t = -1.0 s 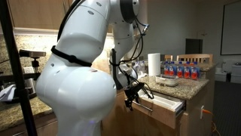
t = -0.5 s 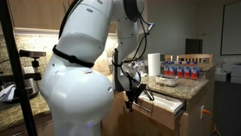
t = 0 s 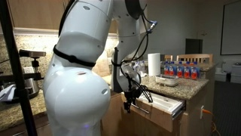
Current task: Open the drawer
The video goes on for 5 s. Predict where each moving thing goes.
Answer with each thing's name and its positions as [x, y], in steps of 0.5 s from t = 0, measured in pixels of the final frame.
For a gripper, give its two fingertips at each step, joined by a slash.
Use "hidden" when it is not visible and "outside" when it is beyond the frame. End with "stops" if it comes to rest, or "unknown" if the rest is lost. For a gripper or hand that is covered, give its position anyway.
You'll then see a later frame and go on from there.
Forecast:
wooden drawer with white cutlery tray: [157, 107] [154, 108] [153, 109] [152, 110] [151, 110] stops
gripper: [134, 105]/[129, 113] [132, 107]/[127, 114] [130, 107]/[125, 115] [129, 108]/[124, 116] [128, 109]/[122, 117] [126, 110]/[120, 118] [126, 110]/[119, 119] [126, 110]/[119, 119] [126, 110]/[119, 119] [126, 110]/[119, 119] [115, 111]/[108, 121]

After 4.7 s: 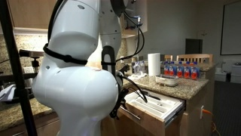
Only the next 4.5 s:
gripper: [125, 109]/[118, 119] [106, 114]/[98, 124] [103, 110]/[94, 120] [107, 99]/[99, 109] [116, 80]/[107, 88] [121, 64]/[110, 70] [130, 61]/[117, 64] [125, 64]/[113, 65] [112, 51]/[103, 53] [111, 49]/[104, 50]

